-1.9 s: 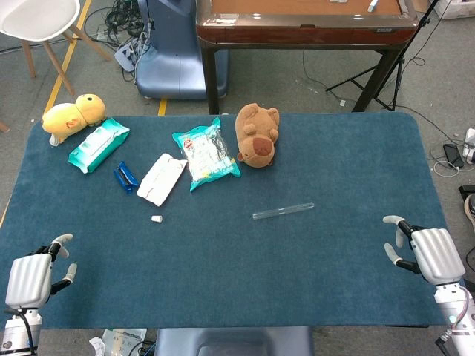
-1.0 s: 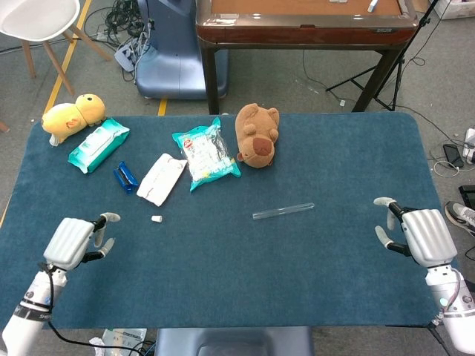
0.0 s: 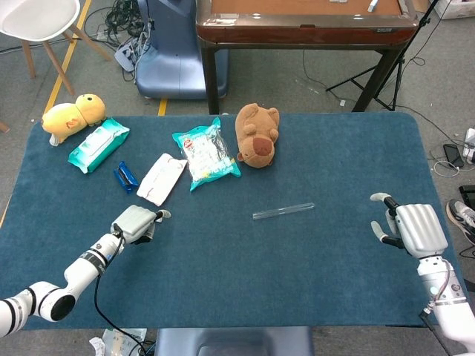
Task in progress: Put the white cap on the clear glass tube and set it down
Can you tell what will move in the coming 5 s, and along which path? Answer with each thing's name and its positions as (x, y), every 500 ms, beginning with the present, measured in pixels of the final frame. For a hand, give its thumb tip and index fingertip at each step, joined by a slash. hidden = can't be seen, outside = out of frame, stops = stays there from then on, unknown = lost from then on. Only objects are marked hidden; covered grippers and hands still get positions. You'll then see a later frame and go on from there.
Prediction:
white cap: (157, 219) (157, 219) (156, 219) (151, 217) stops
left robot hand: (154, 226)/(170, 215) (154, 227)/(168, 219) (147, 227)/(161, 219) (140, 225)/(154, 217) (136, 223)/(149, 214) (147, 219)/(154, 208) (152, 219)/(155, 207) (149, 219)/(151, 209) stops
right robot hand: (372, 222)/(370, 198) (373, 223)/(372, 200) (376, 225)/(374, 201) (376, 225)/(375, 201) (375, 226)/(374, 202) (378, 227)/(377, 204) (382, 228)/(381, 206) (381, 228)/(381, 207) (383, 228)/(382, 207) (383, 228)/(382, 207) (376, 227)/(375, 208)

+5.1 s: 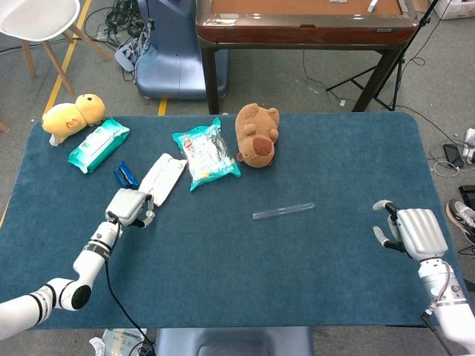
white cap: (150, 214) (148, 223) (146, 229) (144, 232) (144, 233) (142, 234) (137, 220) (143, 197) (163, 199) (177, 205) (183, 206)
clear glass tube: (284, 211) (284, 211) (284, 211) (284, 211) (283, 211) (283, 210) (275, 208) (252, 214) (233, 214) (225, 216) (221, 217)
left robot hand: (151, 217)/(151, 210) (150, 226)/(149, 218) (148, 232)/(146, 225) (145, 235)/(144, 228) (144, 236)/(143, 229) (143, 237)/(142, 229) (139, 223)/(137, 216) (143, 201)/(141, 192) (162, 203)/(160, 193) (176, 209)/(176, 199) (182, 211)/(182, 200)
right robot hand: (375, 227)/(373, 208) (329, 221)/(327, 204) (296, 217)/(294, 202) (283, 217)/(282, 205) (282, 215)/(282, 206) (280, 214)/(281, 206) (270, 211)/(272, 203) (242, 218)/(243, 209) (223, 217)/(225, 208) (215, 218)/(216, 209) (212, 220)/(213, 212)

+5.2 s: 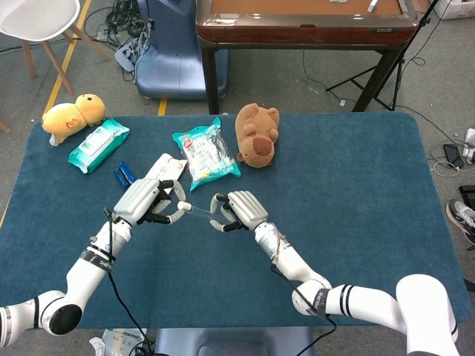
white cap: (184, 206) (185, 207) (186, 209) (186, 210) (184, 210) (197, 213) (212, 217) (214, 220) (215, 222) stops
clear glass tube: (220, 217) (220, 217) (219, 218) (219, 218) (219, 218) (232, 217) (246, 216) (247, 218) stops
left robot hand: (183, 211)/(183, 200) (185, 212)/(185, 201) (186, 213)/(186, 203) (186, 214)/(186, 204) (185, 214)/(189, 197) (173, 212)/(175, 180) (159, 213)/(159, 169) (157, 217)/(157, 173) (156, 217)/(156, 173) (142, 214)/(141, 173) (103, 215)/(100, 178)
right robot hand: (211, 221)/(212, 213) (210, 221)/(212, 213) (209, 221)/(211, 213) (208, 221)/(210, 213) (210, 221)/(211, 213) (227, 220)/(228, 212) (243, 220)/(244, 212) (243, 222)/(245, 214) (243, 224)/(242, 210) (257, 216)/(254, 194) (311, 204)/(310, 183)

